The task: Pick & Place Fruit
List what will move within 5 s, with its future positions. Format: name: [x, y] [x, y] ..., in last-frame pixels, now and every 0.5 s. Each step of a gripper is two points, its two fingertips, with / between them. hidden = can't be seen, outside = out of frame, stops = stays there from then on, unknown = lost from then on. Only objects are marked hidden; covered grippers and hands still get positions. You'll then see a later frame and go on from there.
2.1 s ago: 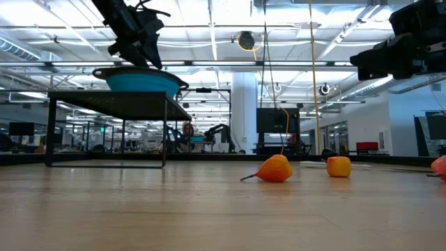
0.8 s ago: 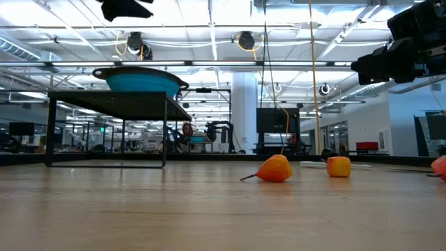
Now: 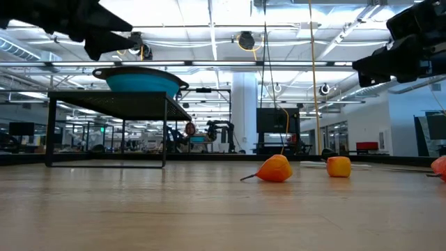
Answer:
small yellow-orange fruit: [339, 167] [339, 167] [339, 167] [339, 167] [339, 167] [339, 167] [339, 167] [339, 167] [337, 163] [328, 147] [320, 131]
robot's left gripper: [136, 43]/[132, 27] [122, 43]/[112, 26] [114, 46]/[101, 29] [110, 51]/[95, 35] [109, 49]/[93, 32] stops
robot's right gripper: [356, 65]/[354, 66] [358, 80]/[351, 82] [362, 89]/[354, 92] [369, 82]/[359, 84] [359, 121]/[337, 117] [359, 140]/[323, 127] [356, 143]/[319, 134] [355, 151]/[318, 141] [356, 179]/[316, 167] [345, 178]/[320, 170] [334, 170]/[321, 166]

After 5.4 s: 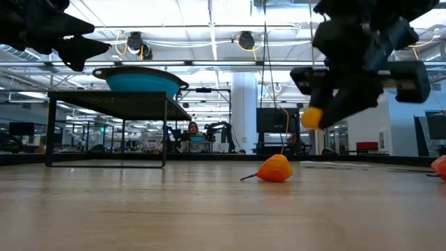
small yellow-orange fruit: [313, 118] [339, 1] hidden hidden hidden hidden [306, 18] [289, 34] [272, 25] [260, 14] [251, 6]
robot's left gripper: [110, 46]/[94, 28] [110, 46]/[93, 28] [108, 45]/[91, 27] [108, 45]/[91, 27] [108, 45]/[91, 27] [108, 45]/[91, 27] [108, 45]/[91, 27] [108, 45]/[91, 26] [110, 35]/[93, 12] [127, 25]/outside [154, 23]/outside
robot's right gripper: [317, 128]/[307, 126] outside outside outside outside outside [315, 5]/[303, 14] [291, 40]/[282, 44] [271, 39]/[266, 38] [252, 23]/[249, 21] [248, 13]/[245, 12]

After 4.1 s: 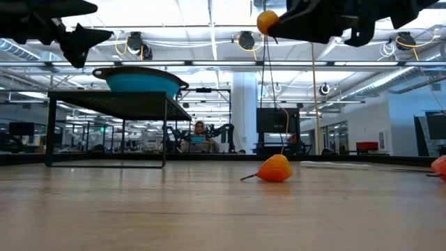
small yellow-orange fruit: [268, 22] [257, 12] [252, 6] [253, 4] stops
robot's left gripper: [112, 34]/[96, 9] [132, 26]/outside [163, 20]/outside [208, 1]/outside [231, 5]/outside [239, 11]/outside [238, 14]/outside [239, 12]/outside [257, 9]/outside [255, 17]/outside [259, 8]/outside
robot's right gripper: [267, 33]/[263, 31] [249, 19]/[246, 17] [248, 12]/[246, 11] [250, 7]/[247, 5] [252, 2]/outside [252, 6]/[251, 2] [251, 6]/[250, 1] [249, 8]/[249, 5] stops

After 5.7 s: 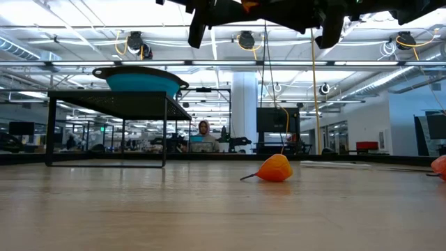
small yellow-orange fruit: [252, 3] [221, 10] [190, 17] [163, 31] [148, 47] hidden hidden hidden hidden hidden hidden
robot's left gripper: [260, 6]/outside [248, 2]/outside [207, 15]/[212, 10] [168, 36]/[172, 34] [152, 61]/[157, 61] [145, 73]/[149, 72] [147, 81]/[151, 80] [143, 82]/[153, 81] [143, 65]/[154, 61] [138, 32]/[144, 21] [141, 18]/[144, 6]
robot's right gripper: [250, 16]/[249, 12] [253, 42]/[252, 32] [264, 65]/[261, 59] [282, 32]/[282, 32] [309, 13]/[309, 13] [319, 15]/[319, 15] [319, 15]/[319, 15] [319, 15]/[319, 15] [320, 18]/[320, 18] [322, 46]/[322, 46] [325, 54]/[325, 54]

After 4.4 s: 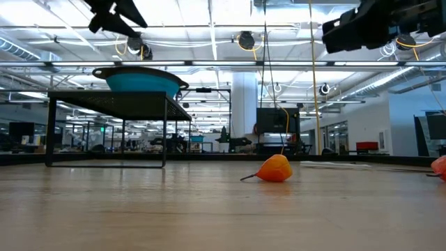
robot's left gripper: [139, 38]/[147, 28] [140, 18]/[143, 5] [134, 20]/[134, 7] [125, 21]/[125, 16] [119, 24]/[118, 21] [109, 26]/[108, 24] [102, 30]/[100, 28] [101, 32]/[100, 30] stops
robot's right gripper: [323, 38]/[323, 38] [325, 52]/[325, 52] [323, 67]/[323, 67] [325, 81]/[325, 81] [324, 88]/[324, 88] [326, 103]/[326, 103] [338, 116]/[338, 116] [347, 128]/[342, 127] [352, 150]/[345, 146] [348, 159]/[344, 156] [359, 171]/[355, 167]

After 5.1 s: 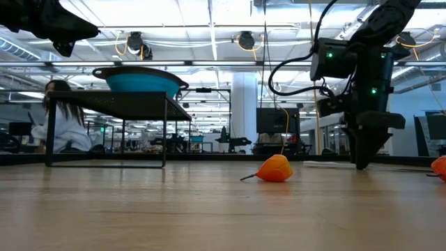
white-handled knife: [364, 167] [364, 167] [363, 167] [362, 167] [362, 167] [357, 167] [351, 166] [330, 142] [313, 112] [294, 87] [276, 66]
robot's left gripper: [100, 33]/[98, 31] [100, 33]/[98, 31] [100, 33]/[98, 30] [100, 33]/[98, 31] [100, 33]/[98, 31] [99, 32]/[97, 29] [99, 31]/[97, 28] [99, 24]/[98, 21] [122, 30]/[120, 27] [140, 22]/[139, 19] [172, 10]/[171, 6]
robot's right gripper: [359, 171]/[355, 168] [358, 171]/[352, 168] [359, 162]/[353, 160] [362, 163]/[355, 161] [364, 173]/[359, 171] [357, 171]/[357, 171] [345, 167]/[345, 167] [324, 143]/[323, 143] [311, 114]/[310, 114] [299, 92]/[298, 91] [282, 69]/[281, 68]

